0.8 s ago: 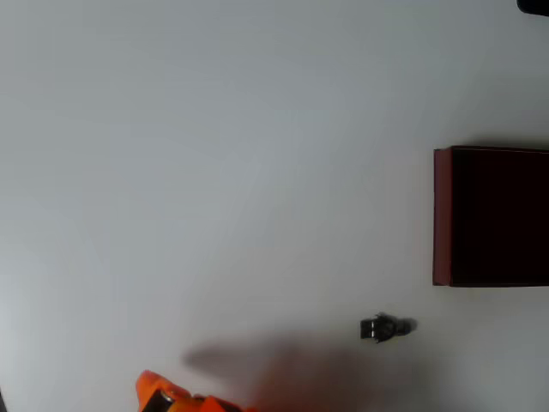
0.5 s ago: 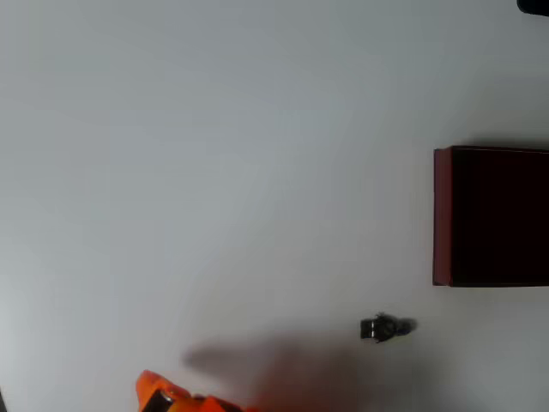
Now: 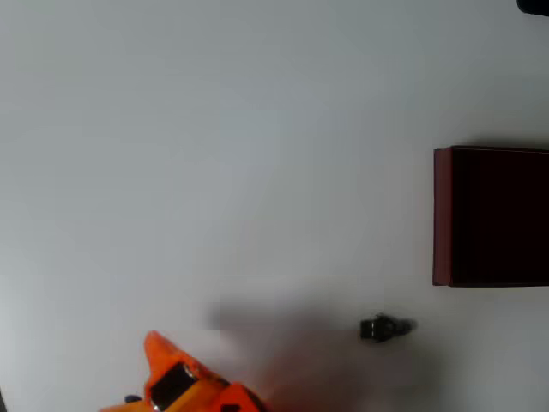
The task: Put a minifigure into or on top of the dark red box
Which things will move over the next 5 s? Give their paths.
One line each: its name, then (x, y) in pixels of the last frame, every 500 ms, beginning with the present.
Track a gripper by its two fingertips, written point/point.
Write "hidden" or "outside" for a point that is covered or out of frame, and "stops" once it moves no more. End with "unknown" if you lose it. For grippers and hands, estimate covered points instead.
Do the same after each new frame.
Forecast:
orange gripper: (152, 331)/(155, 338) (268, 285)/(272, 328) (384, 239)/(388, 318) (418, 272)/(403, 343) (405, 269)/(393, 342) (400, 288)/(391, 342) (393, 316)/(390, 336) (405, 288)/(398, 307) (504, 233)/(492, 249) (394, 264)/(387, 277) (284, 295)/(282, 304)

